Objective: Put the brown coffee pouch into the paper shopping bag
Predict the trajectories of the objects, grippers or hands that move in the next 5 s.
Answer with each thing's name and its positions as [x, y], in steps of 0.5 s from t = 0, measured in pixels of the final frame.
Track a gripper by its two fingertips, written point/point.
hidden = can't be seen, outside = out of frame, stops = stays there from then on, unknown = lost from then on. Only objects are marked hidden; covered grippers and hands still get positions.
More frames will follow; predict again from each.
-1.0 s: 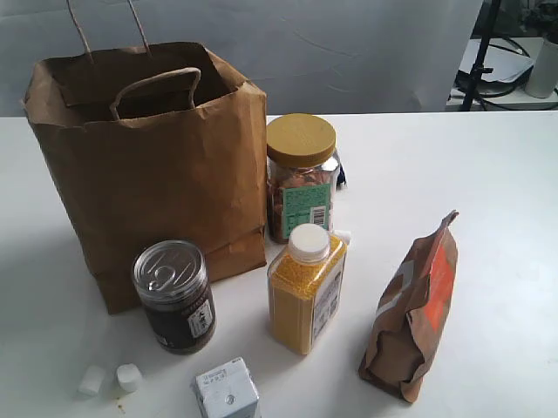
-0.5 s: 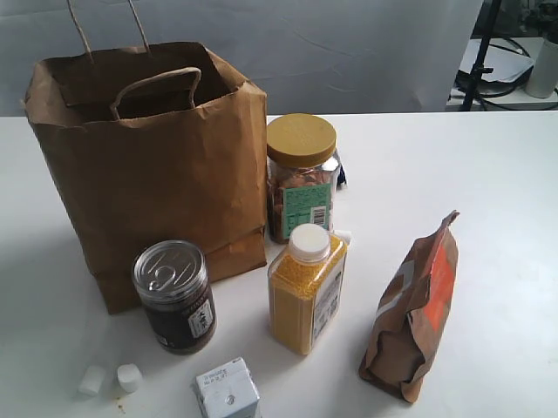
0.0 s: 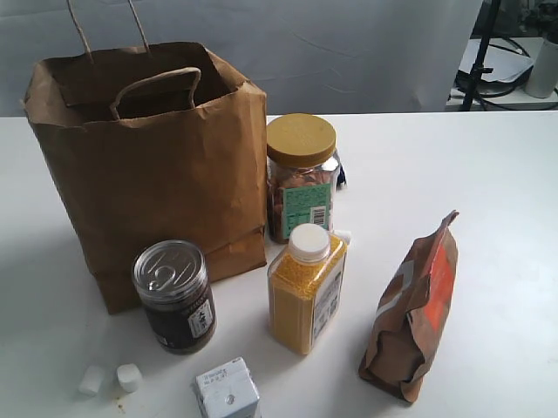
brown coffee pouch with red label: [413, 312] [413, 312] [413, 312] [411, 314] [421, 328] [323, 181] [225, 34] [178, 42] hidden hidden hidden
brown paper shopping bag: [152, 169] [152, 169] [152, 169] [152, 169] [152, 169] [152, 169] [152, 169] [152, 169] [146, 167] [139, 170] [139, 170]
robot's right gripper: outside [554, 228]/[554, 228] [423, 201]/[484, 213] [396, 284]/[455, 294] [402, 288]/[447, 298] outside outside outside/[213, 11] [161, 7]/[209, 28] outside outside

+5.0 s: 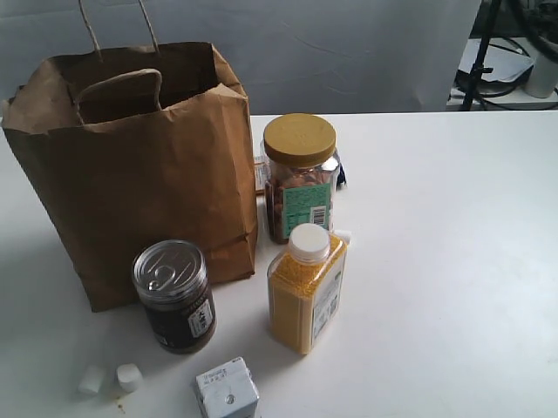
robot's right gripper: outside [511, 127]/[511, 127] outside outside stops

